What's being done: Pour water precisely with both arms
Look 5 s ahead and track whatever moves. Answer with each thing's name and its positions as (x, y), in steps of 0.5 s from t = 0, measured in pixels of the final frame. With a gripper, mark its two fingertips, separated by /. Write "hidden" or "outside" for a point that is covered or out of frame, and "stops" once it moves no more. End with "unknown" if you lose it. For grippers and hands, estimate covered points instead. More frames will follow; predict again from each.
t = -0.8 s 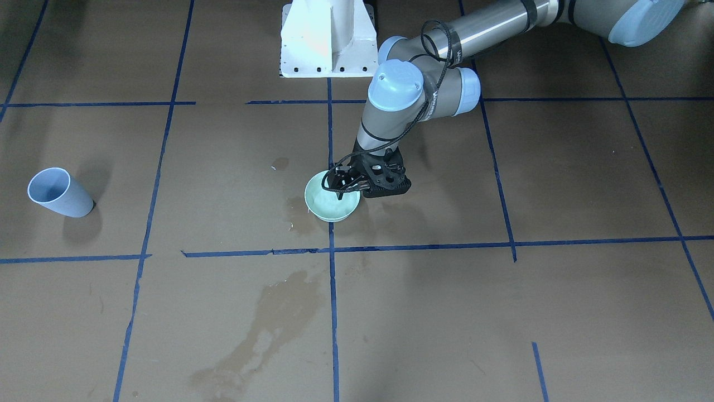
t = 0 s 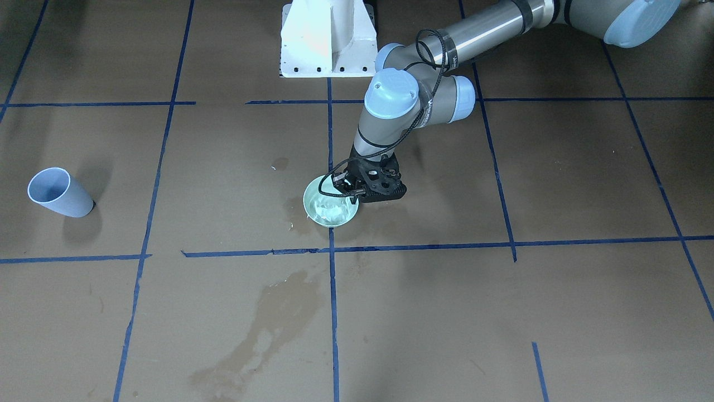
pale green bowl of water: (330, 201) (345, 198) (388, 195) (489, 194) (589, 192) (596, 190) (601, 187) (601, 184) (591, 182) (587, 181) (582, 180)
robot's left gripper: (353, 203)/(352, 203) (353, 198)/(352, 198) (397, 200)/(396, 200) (499, 211)/(498, 210) (611, 200)/(610, 200) (641, 182)/(640, 182) (639, 189)/(638, 188) (618, 191)/(617, 191) (605, 187)/(604, 187) (596, 186)/(594, 185) (612, 189)/(583, 183)

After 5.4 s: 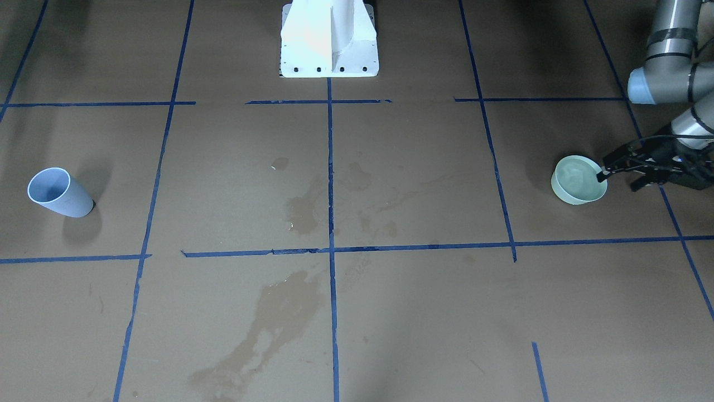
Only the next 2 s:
robot's left gripper: (629, 189)/(597, 181) (705, 179)/(664, 169) outside outside outside

